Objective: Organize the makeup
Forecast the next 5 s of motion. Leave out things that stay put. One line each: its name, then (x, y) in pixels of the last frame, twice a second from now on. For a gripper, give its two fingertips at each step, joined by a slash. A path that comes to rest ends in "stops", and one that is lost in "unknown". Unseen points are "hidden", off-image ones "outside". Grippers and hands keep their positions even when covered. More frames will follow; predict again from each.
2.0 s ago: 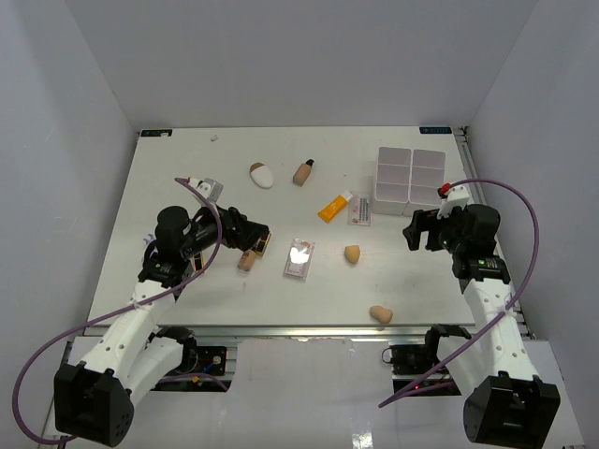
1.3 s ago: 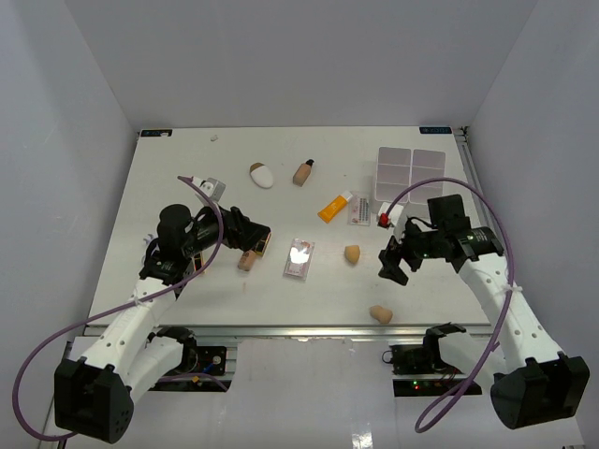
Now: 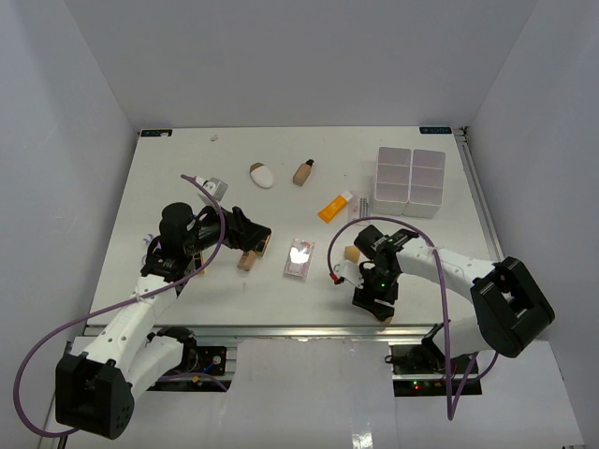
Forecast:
beige gourd-shaped makeup sponge: (381, 314) (382, 314) hidden hidden hidden hidden hidden (419, 199) stops
robot's left gripper: (251, 221)/(270, 230) (251, 221)/(270, 230) (251, 221)/(270, 230) (252, 221)/(271, 231) (253, 222)/(271, 231) (253, 222)/(271, 232) (254, 223)/(272, 233) (262, 229)/(278, 239) (315, 245)/(318, 246) (335, 254)/(347, 255) (341, 247)/(353, 247)
robot's right gripper: (380, 320)/(382, 300) (381, 315)/(381, 313) (393, 253)/(394, 251) (433, 199)/(435, 197) (428, 191)/(430, 190) (426, 193)/(428, 190) (424, 198)/(431, 188) (423, 201)/(431, 190) (403, 222)/(414, 208) (387, 252)/(395, 239) (390, 250)/(397, 238)

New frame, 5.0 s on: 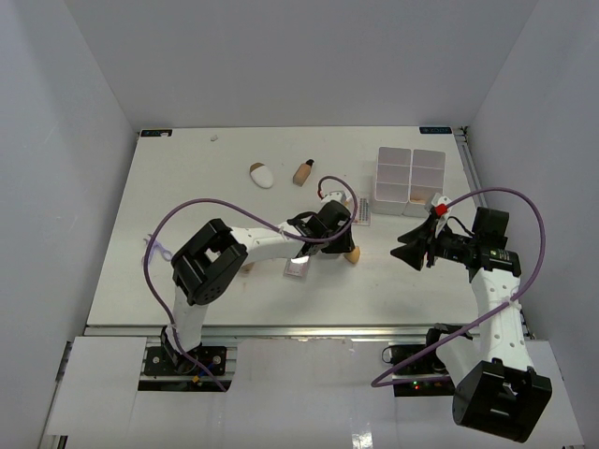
tan teardrop makeup sponge: (352, 254) (354, 255) (355, 257) (365, 247) (359, 249) (360, 248) (360, 248) (364, 246) (374, 240) (406, 205) (423, 188)
robot's left gripper: (341, 247)/(353, 247) (352, 248)/(359, 248) (356, 251)/(357, 251) (368, 241)/(368, 242) (362, 243)/(362, 243) (363, 243)/(363, 243) (362, 241)/(362, 241) (361, 239)/(365, 245) (348, 217)/(362, 237) (301, 227)/(323, 248) (290, 228)/(312, 249)
robot's right gripper: (390, 250)/(398, 238) (391, 250)/(399, 238) (390, 252)/(396, 241) (383, 246)/(384, 232) (372, 255)/(370, 234) (367, 260)/(363, 237) (364, 251)/(362, 241) (364, 248)/(363, 247) (371, 249)/(372, 248) (411, 208)/(412, 208) (428, 190)/(428, 190)

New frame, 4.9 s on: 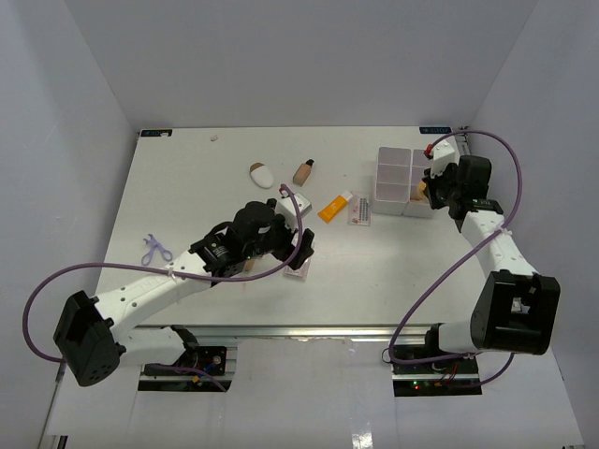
rounded foundation bottle with black cap: (303, 172) (303, 172) (303, 172) (303, 172) (303, 172) hidden (303, 172) (302, 173) (306, 178) (314, 178) (340, 197)
robot's left gripper: (291, 230)/(313, 251) (288, 229)/(311, 250) (288, 229)/(311, 250) (282, 225)/(306, 241) (299, 195)/(321, 201) (299, 176)/(320, 182) (292, 173)/(311, 181) (290, 175)/(305, 181) (299, 178)/(308, 183) (301, 181)/(311, 184) (330, 212)/(339, 218)
robot's right gripper: (426, 191)/(427, 191) (425, 193)/(427, 192) (418, 199)/(431, 195) (424, 188)/(443, 182) (385, 244)/(395, 225) (386, 247)/(396, 226) (386, 246)/(397, 225) (387, 245)/(397, 225) (388, 244)/(399, 225) (385, 231)/(397, 220) (365, 203)/(378, 205)

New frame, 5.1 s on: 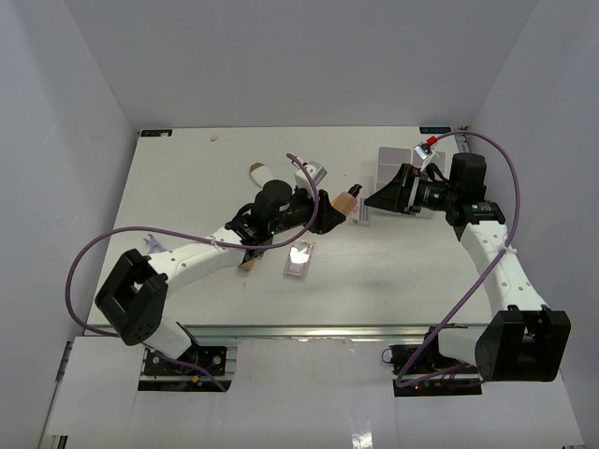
rounded foundation bottle with black cap: (345, 201) (356, 206) (367, 210) (373, 211) (373, 211) (383, 208) (403, 197) (430, 177) hidden hidden (430, 185)
robot's left gripper: (336, 211)/(345, 216) (347, 216)/(355, 221) (357, 218)/(365, 224) (362, 218)/(371, 225) (363, 215)/(372, 222) (355, 207)/(377, 223) (302, 208)/(328, 229) (267, 228)/(294, 247) stops
robot's right gripper: (365, 201)/(378, 204) (363, 199)/(375, 204) (364, 199)/(375, 204) (365, 203)/(372, 206) (365, 205)/(371, 207) (377, 202)/(382, 203) (402, 191)/(412, 190) (420, 172)/(431, 171) (431, 163)/(443, 162) (431, 168)/(443, 168) (431, 167)/(453, 168)

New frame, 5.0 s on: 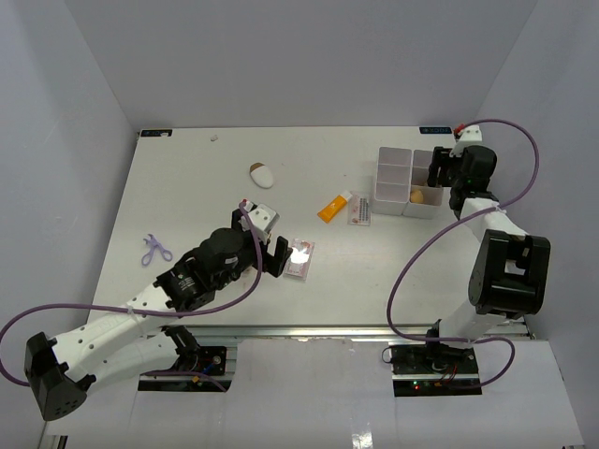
rectangular foundation bottle with black cap: hidden hidden (248, 257) (249, 257) (249, 254) (303, 236) (346, 240) (368, 240) (375, 240) stops
robot's left gripper: (264, 230)/(292, 249) (253, 243)/(276, 249) (239, 258)/(261, 261) (239, 258)/(257, 262) (241, 258)/(253, 261) (287, 237)/(298, 240) (341, 247)/(350, 253) (362, 246)/(371, 253) (368, 245)/(377, 252) (369, 242)/(378, 249) (369, 240)/(378, 246)
robot's right gripper: (431, 167)/(454, 167) (389, 224)/(404, 199) (382, 255)/(392, 229) (384, 253)/(395, 227) (384, 254)/(395, 228) (384, 246)/(392, 228) (370, 233)/(379, 224) (367, 227)/(379, 224) (370, 227)/(374, 226) stops

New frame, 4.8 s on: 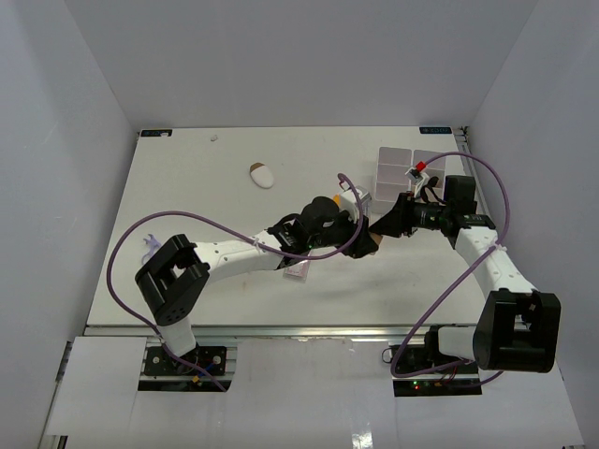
rectangular foundation bottle with black cap: (376, 239) (379, 237) (388, 222) (415, 189) (419, 180) (421, 175) (420, 181) stops
black and gold lipstick: hidden hidden hidden (263, 242) (263, 242) (263, 242) (263, 242) hidden hidden (263, 242) (279, 236)
robot's left gripper: (369, 240)/(378, 247) (366, 236)/(380, 246) (344, 229)/(367, 246) (268, 236)/(295, 255) (260, 238)/(288, 255) (259, 238)/(287, 254) (259, 238)/(287, 255) (268, 249)/(287, 259) (258, 246)/(271, 250) (259, 233)/(274, 238) (258, 240)/(269, 244)
robot's right gripper: (369, 227)/(374, 225) (371, 228)/(374, 226) (381, 214)/(386, 212) (406, 183)/(413, 181) (423, 163)/(431, 162) (421, 164)/(428, 163) (415, 164)/(438, 162) (379, 222)/(388, 203) (381, 238)/(389, 219) stops

